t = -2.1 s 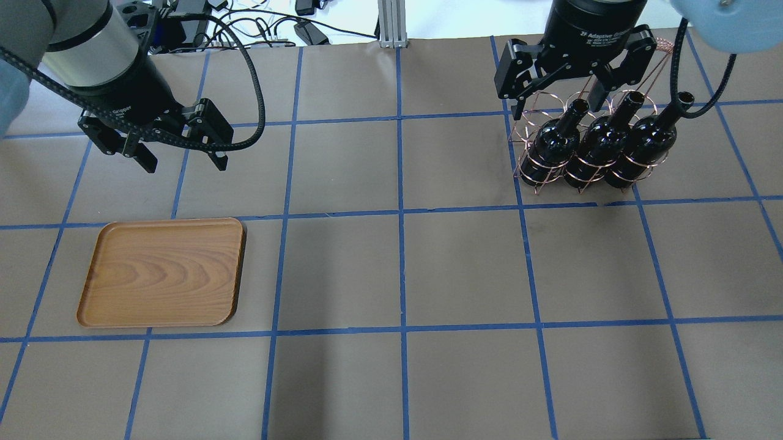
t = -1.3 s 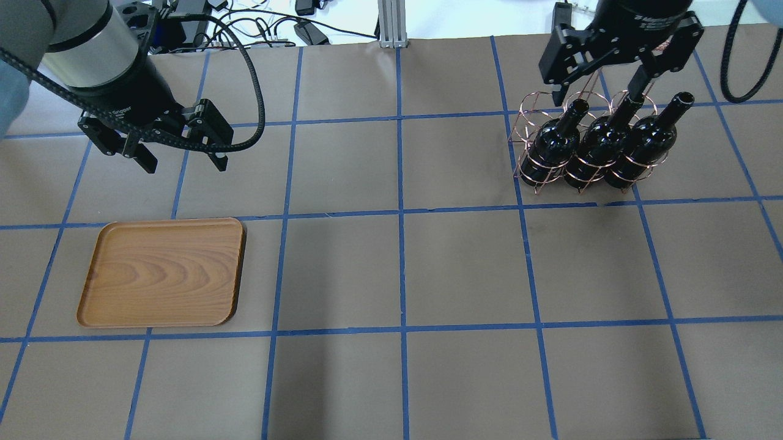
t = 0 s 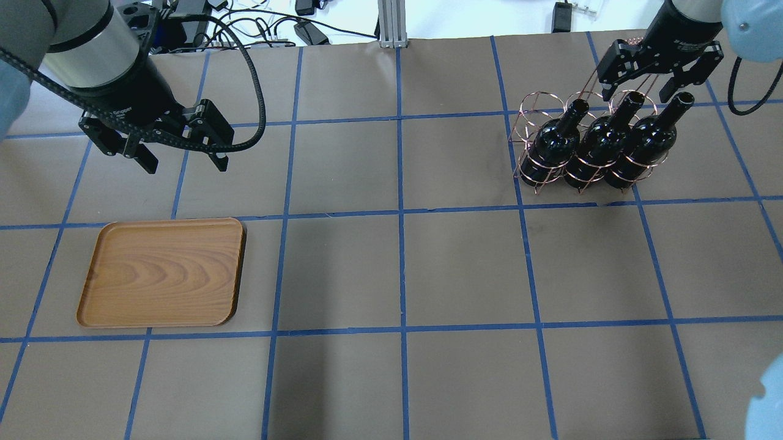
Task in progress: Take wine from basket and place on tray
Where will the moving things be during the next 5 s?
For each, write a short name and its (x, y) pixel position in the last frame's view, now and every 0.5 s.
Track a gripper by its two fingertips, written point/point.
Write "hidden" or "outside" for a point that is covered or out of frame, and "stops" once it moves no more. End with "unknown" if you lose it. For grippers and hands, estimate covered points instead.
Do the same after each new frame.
dark wine bottle: (601, 144) (601, 144) (601, 144) (601, 144) (601, 144) (611, 141) (632, 135) (534, 173) (446, 206) (399, 224) (363, 237)
robot's left gripper: (158, 166)/(222, 164) (156, 167)/(220, 164) (154, 166)/(218, 164) (153, 167)/(218, 164) (153, 166)/(217, 163) (153, 166)/(217, 162) (153, 165)/(217, 162) (142, 159)/(207, 157) (91, 152)/(156, 147) (57, 158)/(122, 148) (57, 160)/(121, 150)
robot's right gripper: (608, 94)/(663, 95) (602, 114)/(651, 116) (608, 116)/(644, 117) (607, 114)/(640, 115) (614, 115)/(633, 116) (633, 93)/(654, 94) (676, 94)/(705, 95) (534, 153)/(562, 156) (399, 179)/(421, 184) (352, 210)/(371, 215) (349, 215)/(371, 220)

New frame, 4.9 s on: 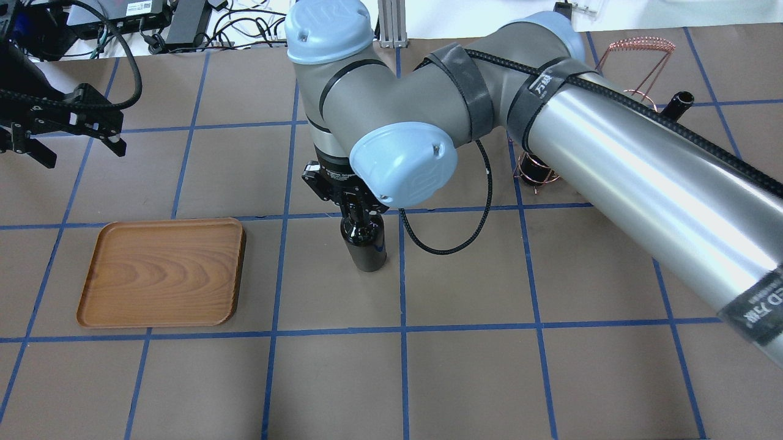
dark wine bottle: (363, 237) (363, 237) (363, 237) (363, 237) (363, 237) (363, 237) (363, 237) (363, 237) (363, 237) (363, 237) (332, 227)
robot's left gripper: (57, 160)/(121, 150) (59, 163)/(123, 152) (95, 161)/(159, 151) (182, 160)/(246, 158) (254, 178)/(317, 182) (306, 192)/(363, 200) (322, 202)/(376, 211) (332, 201)/(379, 210) (335, 203)/(377, 211) (338, 208)/(372, 214) (346, 210)/(364, 213)
robot's right gripper: (350, 215)/(369, 220) (346, 180)/(400, 190) (500, 125)/(566, 120) (557, 139)/(626, 134) (541, 137)/(609, 125) (541, 132)/(608, 115) (540, 131)/(609, 121) (538, 134)/(607, 126) stops

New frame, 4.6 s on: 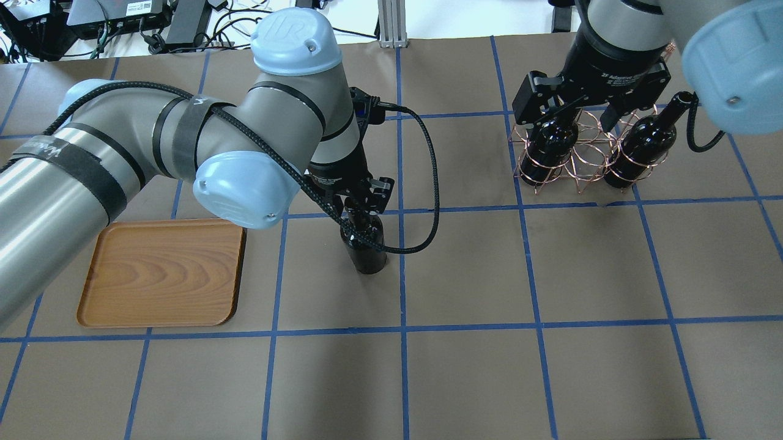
dark wine bottle: (363, 237) (324, 224) (285, 212) (246, 199) (182, 208) (140, 230) (129, 246) (128, 249) stops
robot's left gripper: (339, 209)/(370, 214) (346, 209)/(364, 213) (326, 195)/(344, 199) (227, 164)/(245, 168) (129, 174)/(147, 178) (97, 202)/(114, 205) (85, 214)/(102, 217) (87, 216)/(103, 218) (83, 215)/(102, 217) (49, 195)/(100, 200) (94, 175)/(151, 174)

